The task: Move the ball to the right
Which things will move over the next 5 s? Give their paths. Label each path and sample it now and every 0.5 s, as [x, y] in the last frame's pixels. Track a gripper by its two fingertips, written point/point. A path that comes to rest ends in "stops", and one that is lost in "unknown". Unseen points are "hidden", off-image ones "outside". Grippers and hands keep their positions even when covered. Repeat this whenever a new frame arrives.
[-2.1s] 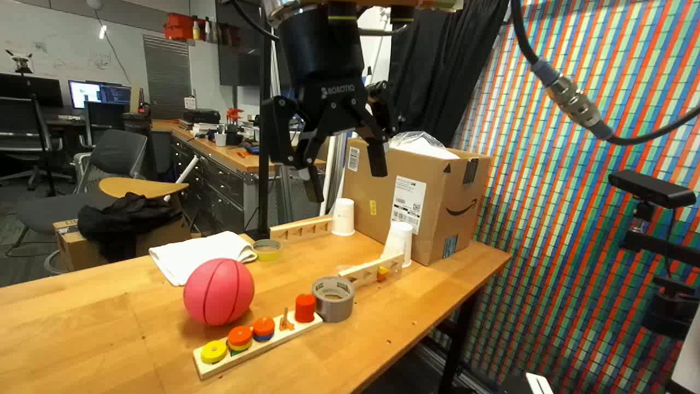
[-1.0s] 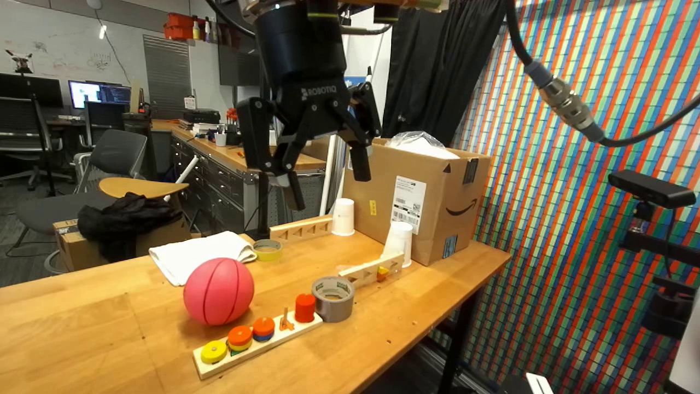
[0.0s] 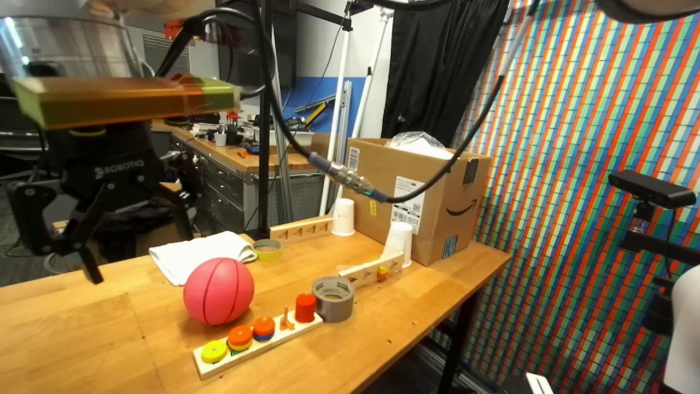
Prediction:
pink basketball: [219, 291] [219, 291] [219, 291] [219, 291] [220, 291] [221, 291] [240, 280] [273, 266] [288, 266] [285, 273] [274, 279]
gripper: [186, 237]/[104, 275] [103, 261]/[1, 304] [110, 282]/[25, 322] [133, 295]/[58, 328] [154, 291]/[85, 317] [170, 301]/[107, 327] [217, 263]/[170, 282] [248, 184]/[207, 198] [188, 237]/[131, 267] [196, 269]/[139, 306] [207, 284]/[153, 322]

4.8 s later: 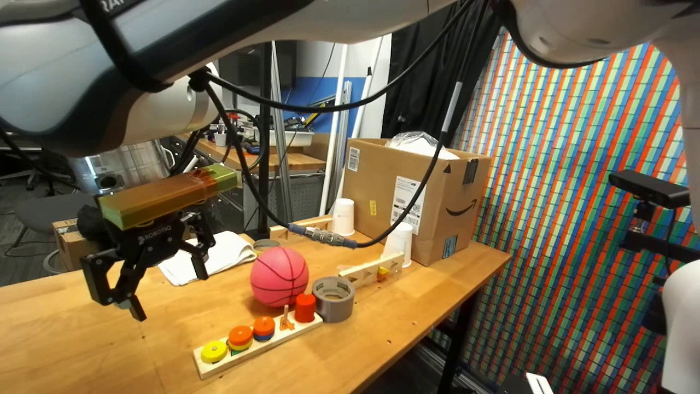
pink basketball: [279, 277] [267, 283] [269, 286] [291, 273] [310, 262] [310, 262] [310, 262] [310, 262] [311, 262] [320, 253] [349, 240]
gripper: [201, 278]/[144, 315] [218, 297]/[167, 334] [235, 292]/[191, 325] [276, 185]/[245, 210] [247, 218]/[209, 248] [248, 266]/[209, 304] [256, 275]/[219, 312] [274, 273]/[241, 305] [293, 266]/[263, 294] [308, 241]/[281, 265] [317, 209]/[289, 231]

